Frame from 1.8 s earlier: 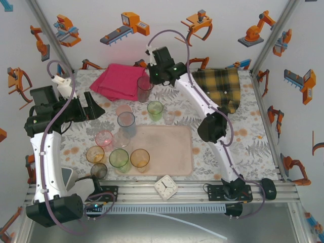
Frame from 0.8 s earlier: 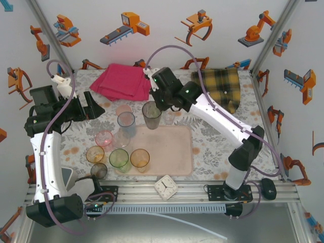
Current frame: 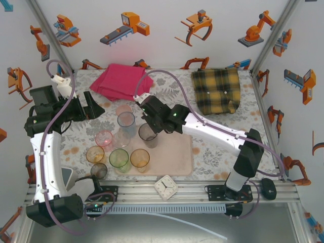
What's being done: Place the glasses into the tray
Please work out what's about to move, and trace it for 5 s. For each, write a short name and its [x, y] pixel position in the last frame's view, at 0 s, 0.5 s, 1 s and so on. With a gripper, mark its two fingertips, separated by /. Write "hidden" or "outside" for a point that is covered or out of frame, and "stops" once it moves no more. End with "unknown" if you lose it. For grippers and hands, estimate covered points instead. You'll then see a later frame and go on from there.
tall smoky grey glass: [148, 135] [146, 137] [144, 139] [144, 143] stops
robot's right gripper: [151, 119]/[152, 119] [150, 121]/[150, 121] [147, 124]/[148, 123] [147, 127]/[148, 127] [146, 128]/[147, 128] [145, 129]/[147, 128] [144, 130]/[148, 127] [143, 130]/[148, 126] [140, 123]/[146, 118] [146, 111]/[153, 107] [158, 105]/[165, 102]

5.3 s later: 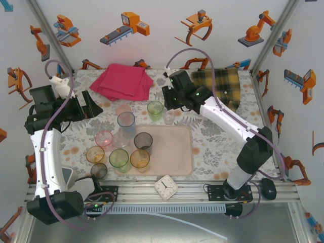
small light green glass: [155, 111] [155, 111] [155, 111] [155, 111] [155, 111] [155, 111] [154, 110] [154, 107] [154, 105] [152, 108] [150, 117]
robot's right gripper: [166, 97]/[173, 96] [161, 96]/[167, 94] [158, 96]/[164, 94] [157, 99]/[163, 97] [157, 98]/[162, 96] [157, 99]/[161, 98] [158, 99]/[160, 98] [158, 95]/[159, 95] [159, 93]/[160, 93] [155, 95]/[156, 95] [154, 105]/[155, 105]

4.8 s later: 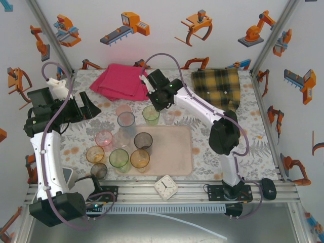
small light green glass: [151, 116] [150, 119] [150, 124] [149, 124] [148, 126] stops
robot's right gripper: [155, 103]/[155, 103] [154, 107]/[154, 107] [154, 112]/[155, 111] [152, 112]/[153, 112] [151, 114]/[152, 114] [151, 116]/[152, 115] [150, 116]/[152, 115] [150, 116]/[152, 115] [149, 116]/[153, 113] [146, 111]/[151, 108] [142, 97]/[148, 94]

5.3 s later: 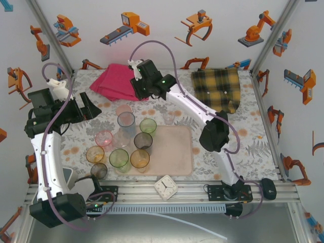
robot's right gripper: [135, 89]/[141, 86] [130, 93]/[136, 90] [129, 95]/[134, 92] [128, 97]/[133, 95] [127, 98]/[132, 96] [126, 99]/[131, 97] [126, 100]/[131, 98] [127, 101]/[132, 99] [128, 102]/[132, 101] [129, 103]/[133, 101] [131, 101]/[132, 101]

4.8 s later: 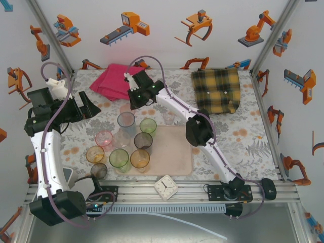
frosted salmon pink glass: [128, 113] [129, 108] [130, 102] [141, 96] [156, 89] [162, 109] [167, 136] [166, 151] [163, 158] [162, 162] [162, 162]
robot's right gripper: [130, 102]/[132, 102] [131, 99]/[132, 99] [133, 92]/[135, 92] [144, 78]/[145, 77] [161, 71]/[162, 71] [175, 99]/[177, 99] [172, 125]/[174, 124] [170, 139]/[171, 138] [168, 146]/[170, 145] [165, 149]/[168, 148] [164, 151]/[168, 148]

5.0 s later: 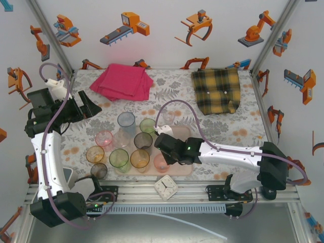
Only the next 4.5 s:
robot's left gripper: [78, 106]/[94, 101] [78, 106]/[94, 101] [76, 106]/[93, 101] [72, 108]/[91, 104] [73, 110]/[91, 108] [74, 113]/[93, 113] [78, 118]/[96, 118] [82, 120]/[98, 122] [90, 123]/[101, 125] [96, 126]/[103, 128]
robot's right gripper: [164, 151]/[168, 148] [164, 146]/[170, 144] [169, 129]/[176, 126] [183, 118]/[191, 116] [184, 117]/[192, 116] [187, 109]/[194, 108] [184, 107]/[191, 106] [185, 105]/[192, 105] [187, 108]/[194, 108] [187, 109]/[194, 109]

